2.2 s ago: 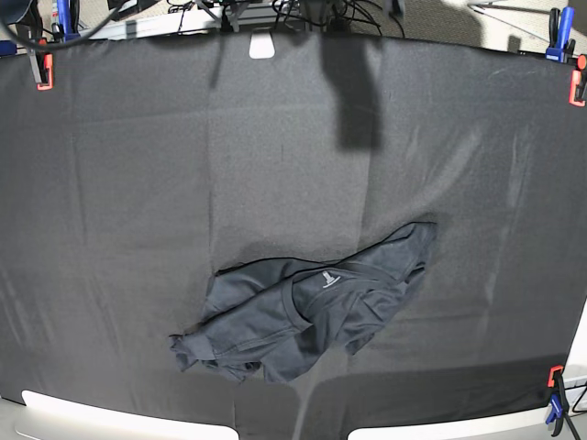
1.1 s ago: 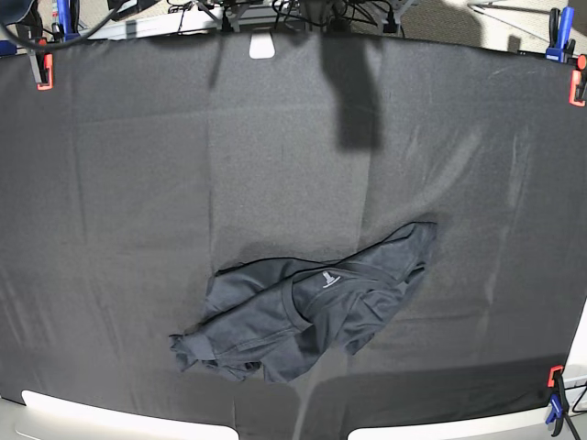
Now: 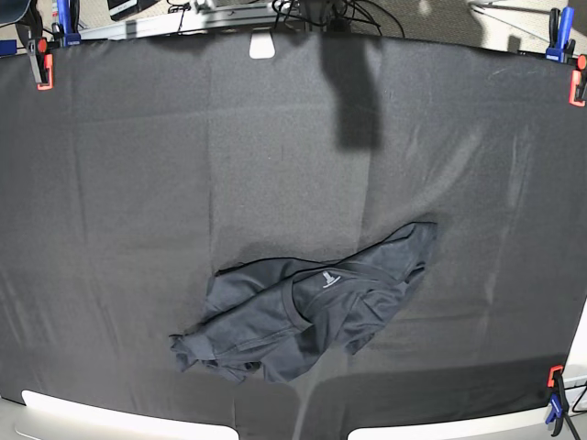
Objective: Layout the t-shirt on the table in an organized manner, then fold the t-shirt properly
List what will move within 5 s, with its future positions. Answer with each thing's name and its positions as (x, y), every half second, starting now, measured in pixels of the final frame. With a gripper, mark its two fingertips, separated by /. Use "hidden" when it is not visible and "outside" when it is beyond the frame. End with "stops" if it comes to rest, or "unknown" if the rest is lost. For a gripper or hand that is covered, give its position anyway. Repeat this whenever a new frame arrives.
robot's left gripper: outside outside (524, 55)/(489, 51) (543, 121)/(506, 110) (526, 194)/(490, 174) (485, 233)/(450, 219) (481, 272)/(448, 263) (458, 278)/(426, 269) (431, 261)/(402, 252) (404, 253)/(397, 251) (429, 256)/(412, 252)
robot's right gripper: outside outside (221, 38)/(189, 53) (207, 89)/(173, 107) (197, 131)/(162, 148) (186, 191)/(150, 207) (160, 247)/(127, 257) (157, 294)/(124, 300) (159, 288)/(127, 293) stops

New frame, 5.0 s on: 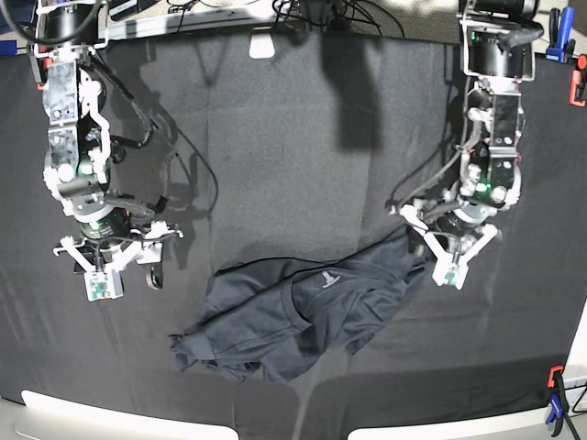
robot's left gripper: (429, 256)/(412, 252) (406, 245)/(391, 239) (398, 252)/(397, 252) (398, 253)/(397, 252) (399, 252)/(398, 251) (402, 249)/(401, 248) (402, 248)/(401, 248) (402, 249)/(401, 248) (402, 248)/(401, 248) (402, 249)/(401, 248) (410, 262)/(410, 262)
robot's right gripper: (161, 287)/(129, 293) (161, 287)/(129, 293) (172, 301)/(140, 309) (254, 332)/(224, 352) (292, 360)/(262, 378) (252, 356)/(222, 366) (203, 369)/(178, 386) (204, 330)/(189, 355) (217, 326)/(204, 350) (208, 322)/(205, 326) (195, 353)/(194, 354)

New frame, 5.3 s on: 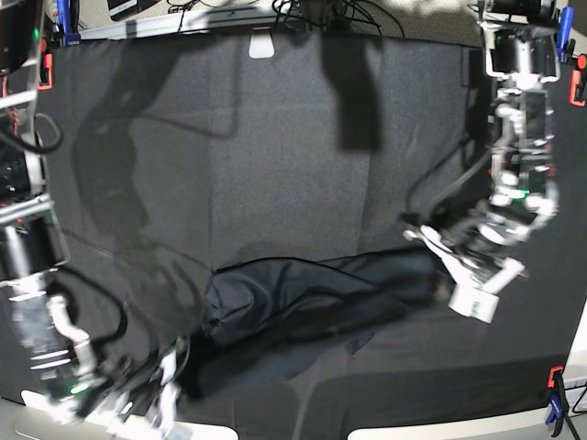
dark grey t-shirt: (301, 312) (343, 295) (385, 278) (427, 261) (383, 250) (339, 238) (301, 228) (281, 221) (266, 215) (264, 216) (260, 224)
robot's left gripper: (442, 299)/(441, 299) (512, 352)/(511, 352) (511, 272)/(510, 272) outside outside (378, 192)/(377, 191) (206, 108)/(205, 107) (152, 100)/(152, 100) (137, 133)/(137, 132) (142, 136)/(131, 121) (143, 128)/(130, 110)
robot's right gripper: (187, 397)/(185, 399) outside (261, 411)/(260, 412) (479, 360)/(478, 362) outside outside (187, 376)/(186, 377) (165, 361)/(164, 362) (198, 383)/(197, 384) (180, 379)/(170, 388) (129, 402)/(113, 412)

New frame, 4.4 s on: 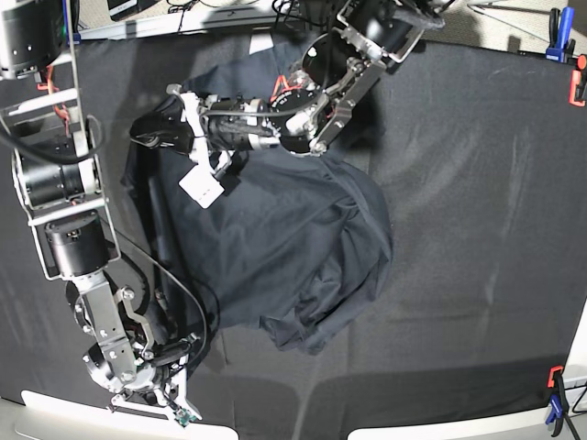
dark grey t-shirt: (265, 214) (261, 222) (257, 216) (256, 214) (256, 214) (262, 217) (291, 231) (321, 246) (353, 242) stops
robot's left gripper: (138, 133)/(136, 131) (143, 128)/(130, 111) (143, 128)/(130, 110) (189, 176)/(174, 163) (378, 268)/(364, 268) (395, 307)/(372, 302) (365, 279)/(353, 276) (502, 272)/(501, 272) (513, 229)/(508, 234) stops
robot's right gripper: (176, 381)/(175, 382) (148, 393)/(134, 404) (137, 372)/(123, 383) (177, 382)/(162, 389) (162, 310)/(149, 318) (157, 286)/(144, 295) (156, 285)/(144, 295) (158, 287)/(146, 297) (202, 289)/(189, 298) (207, 258)/(190, 263) (228, 249)/(210, 254)

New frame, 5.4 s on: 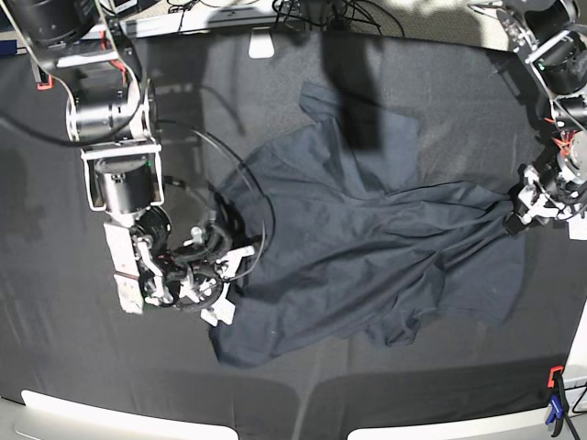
dark grey t-shirt: (355, 242) (320, 238) (292, 235) stops
robot's left gripper: (513, 229)/(508, 234) (507, 225)/(502, 229) (504, 290)/(490, 290) (483, 282)/(469, 274) (486, 275)/(472, 269) (469, 250)/(469, 250) (546, 242)/(546, 242) (517, 254)/(501, 258) (491, 254)/(490, 254) (534, 235)/(534, 236) (531, 240)/(530, 241)
robot's right gripper: (240, 249)/(240, 249) (132, 241)/(132, 242) (111, 240)/(110, 240) (110, 239)/(109, 239) (110, 239)/(109, 239) (111, 239)/(111, 239) (111, 239)/(111, 239) (112, 239)/(111, 239) (105, 238)/(105, 238) (103, 237)/(102, 237) (143, 242)/(142, 242)

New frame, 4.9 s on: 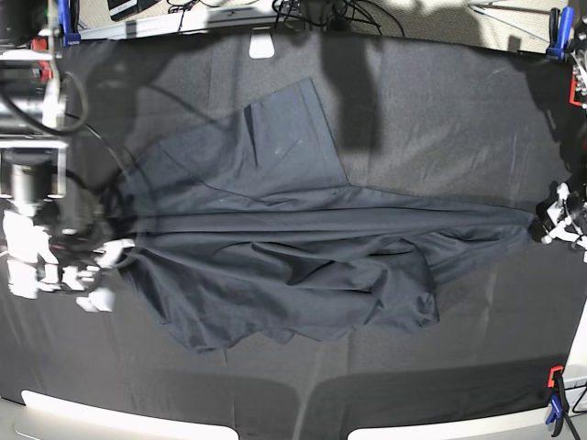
dark grey t-shirt: (292, 232) (301, 231) (316, 229) (330, 229) (300, 230) (270, 229) stops
robot's left gripper: (531, 240)/(530, 241) (546, 231)/(545, 232) (581, 225)/(580, 226) outside outside outside (511, 287)/(500, 288) (510, 275)/(497, 269) (488, 300)/(481, 283) (462, 260)/(460, 241) (487, 285)/(483, 267)
robot's right gripper: (126, 241)/(125, 241) (152, 244)/(151, 245) (145, 244)/(144, 244) (108, 242)/(107, 242) (57, 238)/(56, 238) (87, 245)/(81, 246) (110, 246)/(98, 247) stops

